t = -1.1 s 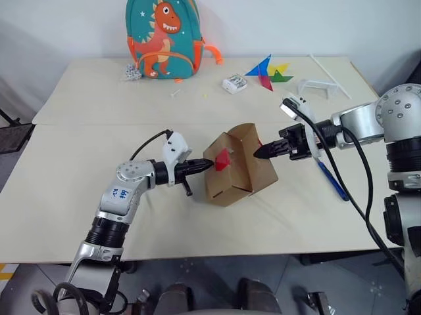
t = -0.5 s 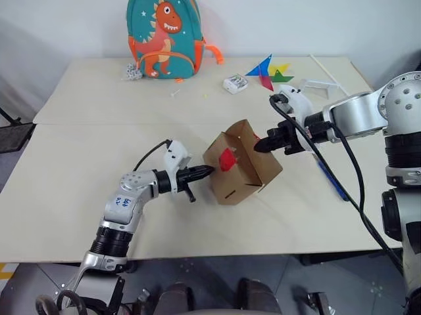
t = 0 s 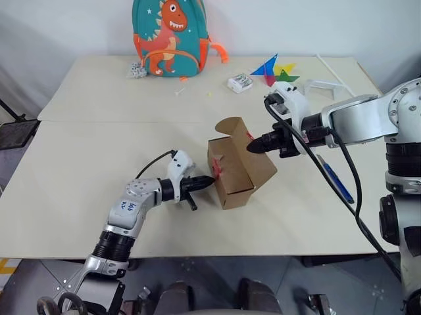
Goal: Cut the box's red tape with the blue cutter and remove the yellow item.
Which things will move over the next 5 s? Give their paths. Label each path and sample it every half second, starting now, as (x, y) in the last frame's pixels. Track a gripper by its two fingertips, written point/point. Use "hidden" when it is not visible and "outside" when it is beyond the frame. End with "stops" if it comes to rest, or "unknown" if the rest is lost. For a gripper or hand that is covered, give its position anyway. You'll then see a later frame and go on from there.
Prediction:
brown cardboard box with red tape: (239, 164) (239, 163) (237, 163) (236, 162) (239, 164) (238, 169) (232, 167) (235, 172) (243, 166) (242, 166) (246, 165)
left gripper: (215, 179)/(215, 180) (213, 178)/(213, 180) (213, 174)/(213, 176) (223, 158)/(223, 160) (225, 164)/(225, 166) (210, 170)/(210, 172) (199, 185)/(199, 187) (194, 183)/(194, 185) (192, 181)/(192, 183) (139, 180)/(142, 186) (137, 158)/(141, 189)
right gripper: (248, 146)/(247, 149) (252, 147)/(250, 150) (250, 147)/(249, 150) (251, 147)/(250, 150) (259, 150)/(257, 153) (268, 156)/(266, 159) (260, 153)/(258, 156) (265, 161)/(263, 164) (285, 141)/(271, 150) (307, 123)/(299, 148) (291, 161)/(287, 207)

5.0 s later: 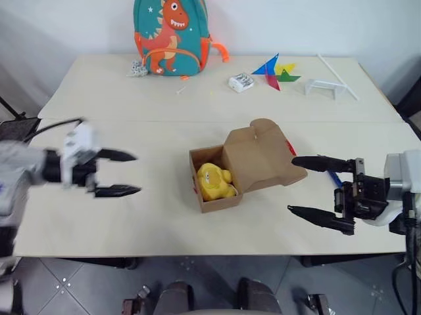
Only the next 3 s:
brown cardboard box with red tape: (246, 165) (246, 165) (248, 166) (245, 170) (235, 176) (233, 177) (238, 177)
yellow plush toy: (215, 182) (215, 182) (216, 183) (228, 167) (185, 145) (104, 162) (105, 182)
left gripper: (137, 158)/(141, 189) (219, 165)/(216, 192) (217, 173)/(216, 193) (226, 161)/(226, 169) (183, 144)/(182, 148) (100, 160)/(107, 167) (95, 174)/(112, 187)
right gripper: (291, 161)/(287, 207) (297, 151)/(294, 192) (290, 153)/(284, 194) (294, 155)/(286, 193) (286, 154)/(278, 195) (263, 162)/(259, 207) (256, 171)/(253, 215)

